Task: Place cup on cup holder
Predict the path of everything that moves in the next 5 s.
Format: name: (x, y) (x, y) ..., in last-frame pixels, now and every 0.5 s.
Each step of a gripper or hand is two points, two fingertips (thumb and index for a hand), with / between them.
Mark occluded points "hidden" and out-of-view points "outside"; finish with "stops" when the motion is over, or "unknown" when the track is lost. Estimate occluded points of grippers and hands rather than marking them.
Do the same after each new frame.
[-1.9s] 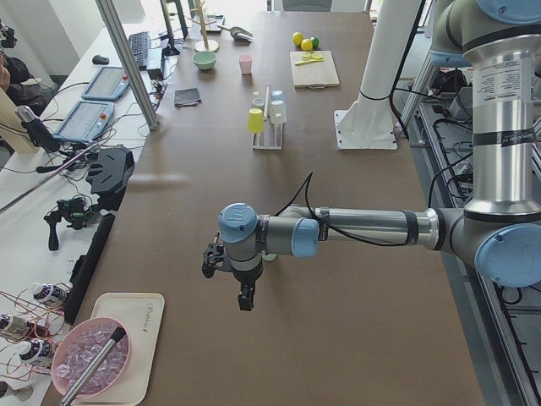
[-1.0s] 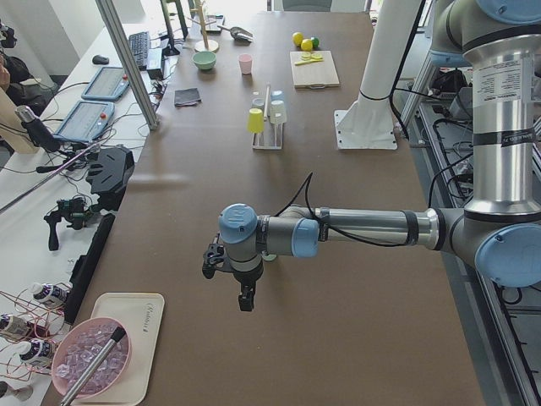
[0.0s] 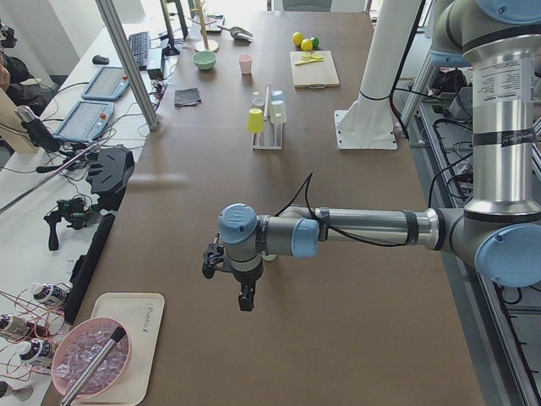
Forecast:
person's hand: (7, 74)/(3, 68) (5, 66)/(5, 61) (4, 57)/(6, 54) outside outside outside outside outside outside outside (3, 81)/(1, 78)
robot's left gripper: (250, 306)/(255, 277) (250, 306)/(255, 277) (249, 306)/(255, 276) (250, 307)/(255, 277) (237, 295)/(243, 267) (221, 256)/(228, 232) (223, 250)/(230, 227) (234, 254)/(241, 232) (242, 259)/(247, 236) (242, 259)/(245, 237) (247, 259)/(251, 237)
robot's right gripper: (269, 7)/(272, 1) (269, 7)/(271, 1) (266, 7)/(268, 1) (262, 6)/(263, 0) (257, 11)/(255, 6) (254, 23)/(249, 18) (248, 31)/(241, 24) (242, 38)/(233, 31) (236, 45)/(226, 38) (241, 55)/(229, 48) (248, 64)/(234, 59)

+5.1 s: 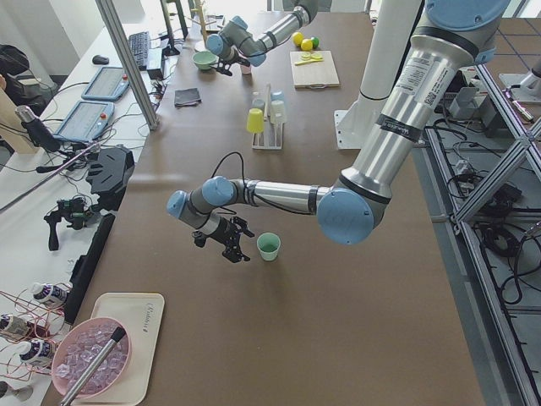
green cup: (269, 247) (269, 247) (269, 247) (269, 247) (269, 246) (260, 241) (250, 235) (240, 229) (216, 226) (192, 220) (186, 200)
pink cup: (245, 63) (245, 63) (245, 63) (245, 63) (245, 63) (245, 63) (245, 63) (245, 63) hidden hidden (242, 34)
robot's left gripper: (248, 260)/(253, 238) (254, 258)/(258, 236) (261, 259)/(266, 237) (267, 260)/(272, 239) (268, 261)/(273, 240) (271, 258)/(275, 244) (267, 253)/(272, 238) (241, 245)/(250, 229) (208, 241)/(222, 228) (177, 230)/(193, 221) (163, 210)/(179, 203)
robot's right gripper: (248, 65)/(235, 60) (250, 67)/(236, 64) (250, 67)/(236, 65) (252, 67)/(237, 65) (253, 67)/(239, 66) (253, 67)/(239, 65) (254, 66)/(239, 65) (254, 66)/(240, 64) (251, 64)/(240, 63) (250, 53)/(239, 52) (251, 42)/(240, 39)

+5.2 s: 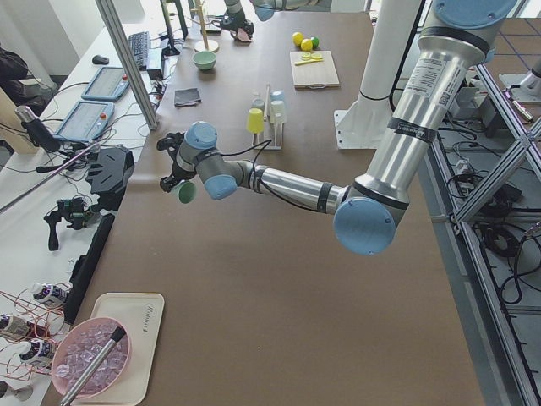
green cup: (183, 191) (201, 159) (218, 128) (236, 109) (255, 102) (274, 95) (279, 95) (278, 97) (274, 98) stops
pink cup: (242, 34) (241, 32) (240, 30) (238, 27) (235, 22) (232, 17) (233, 27) (239, 36) (247, 43) (255, 49) (251, 62)
person's hand: outside outside outside outside outside (3, 52)/(2, 47) (5, 49)/(3, 43) (6, 51)/(3, 45) (4, 56)/(2, 51) (3, 61)/(1, 58) (3, 62)/(1, 59)
robot's left gripper: (167, 192)/(182, 185) (193, 156)/(207, 148) (214, 125)/(228, 118) (230, 97)/(244, 89) (253, 88)/(265, 81) (267, 93)/(279, 86) (271, 97)/(283, 90) (271, 98)/(283, 91) (268, 98)/(280, 91) (262, 100)/(273, 93) (262, 101)/(274, 95)
robot's right gripper: (251, 40)/(241, 37) (252, 38)/(243, 38) (248, 37)/(237, 38) (245, 34)/(233, 33) (240, 29)/(228, 27) (237, 23)/(225, 20) (236, 32)/(224, 29) (247, 39)/(233, 39) (258, 41)/(243, 41) (261, 50)/(246, 50) (257, 65)/(243, 64)

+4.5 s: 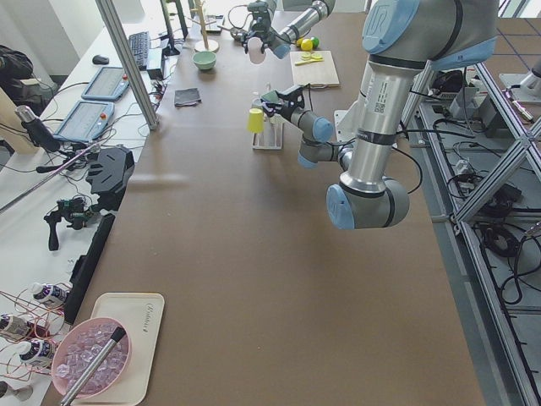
green cup: (270, 100) (271, 101) (273, 106) (276, 118) (277, 123) stops
pink cup: (256, 50) (250, 63) (247, 74) (248, 82) (250, 86) (252, 88) (253, 89) (253, 91) (254, 93) stops
robot's left gripper: (262, 100)/(273, 93) (262, 101)/(274, 95) (263, 104)/(274, 98) (265, 108)/(277, 101) (265, 105)/(281, 96) (262, 96)/(279, 88) (259, 114)/(277, 108) (257, 148)/(274, 141) (248, 173)/(265, 162) (245, 218)/(256, 199) (251, 274)/(261, 250)
robot's right gripper: (261, 51)/(246, 51) (256, 66)/(242, 65) (250, 81)/(236, 79) (251, 87)/(236, 85) (254, 91)/(240, 89) (257, 93)/(243, 91) (258, 93)/(244, 92) (258, 93)/(244, 92) (258, 91)/(243, 90) (259, 88)/(240, 86) (248, 73)/(230, 72)

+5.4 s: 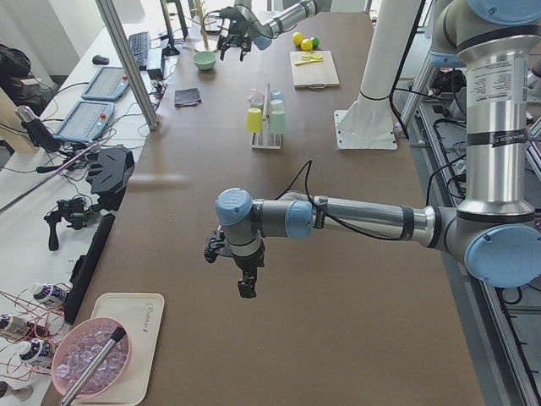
person's hand: outside outside outside (12, 64)/(6, 69) (27, 76)/(24, 81) (49, 92)/(50, 99) stops
robot's right gripper: (238, 57)/(221, 56) (231, 40)/(220, 39) (227, 33)/(223, 27) (243, 26)/(243, 19) (260, 19)/(260, 11) (271, 13)/(272, 6) stops

